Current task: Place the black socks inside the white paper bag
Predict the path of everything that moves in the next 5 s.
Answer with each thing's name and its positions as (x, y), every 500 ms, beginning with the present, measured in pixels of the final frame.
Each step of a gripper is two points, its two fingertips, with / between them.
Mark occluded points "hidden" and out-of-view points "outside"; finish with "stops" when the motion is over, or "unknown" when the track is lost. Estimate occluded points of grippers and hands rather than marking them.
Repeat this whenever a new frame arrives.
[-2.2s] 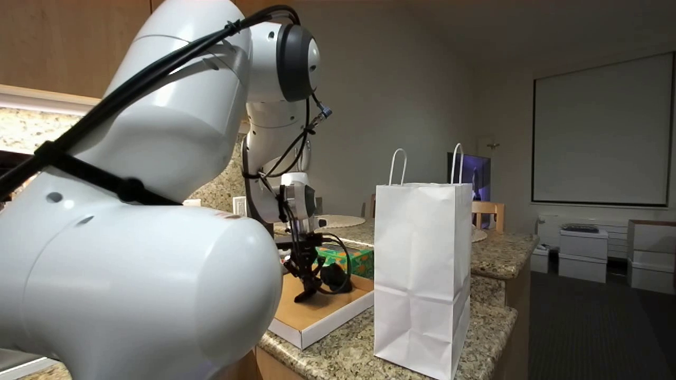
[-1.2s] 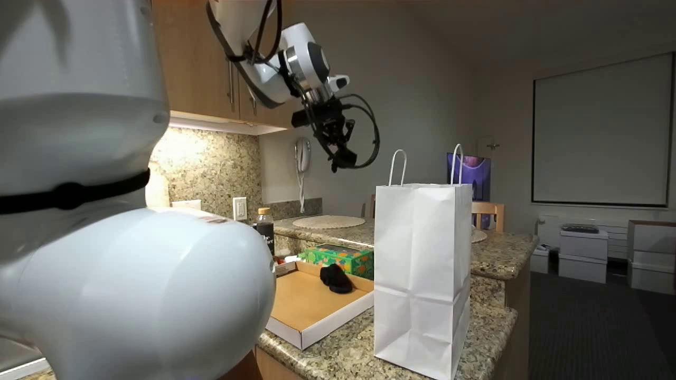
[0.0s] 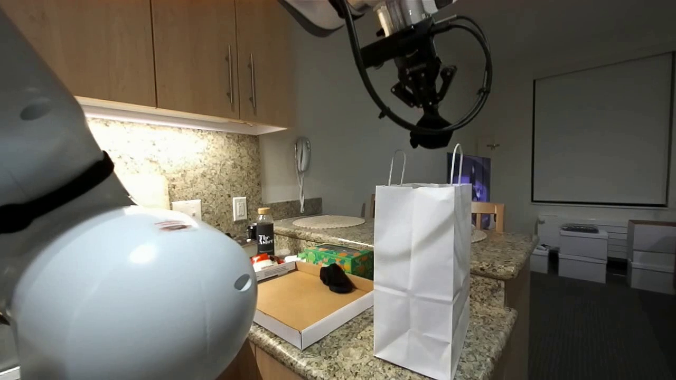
gripper: (436, 121)/(432, 121) (442, 139)/(429, 141) (432, 100)/(402, 108) (367, 118)/(337, 123) (333, 174)/(305, 176) (331, 237)/(303, 237) (332, 266)/(305, 265) (340, 280)/(313, 280) (344, 283)/(325, 283) (339, 284)/(333, 284) (329, 278)/(329, 278)

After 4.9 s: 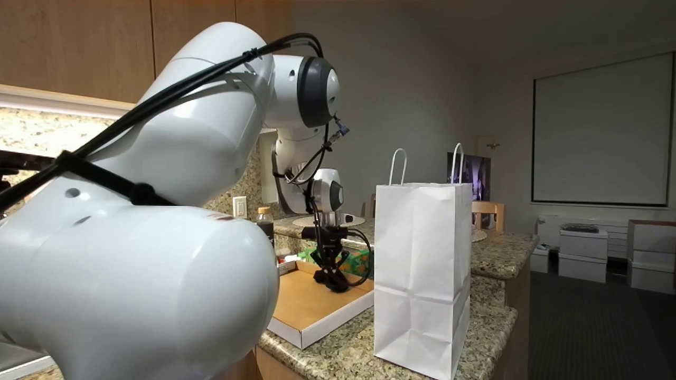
black sock: (331, 280) (319, 258) (321, 198) (360, 151) (399, 105) (436, 76) (450, 108) (432, 138) hidden hidden hidden
gripper: (331, 280)/(331, 280) (320, 244)/(320, 244) (319, 173)/(319, 173) (345, 91)/(345, 91) (398, 24)/(398, 24) (436, 43)/(436, 43) (451, 75)/(450, 75) (436, 106)/(434, 107) (427, 98)/(404, 105) (372, 86)/(337, 96) (319, 132)/(286, 139)

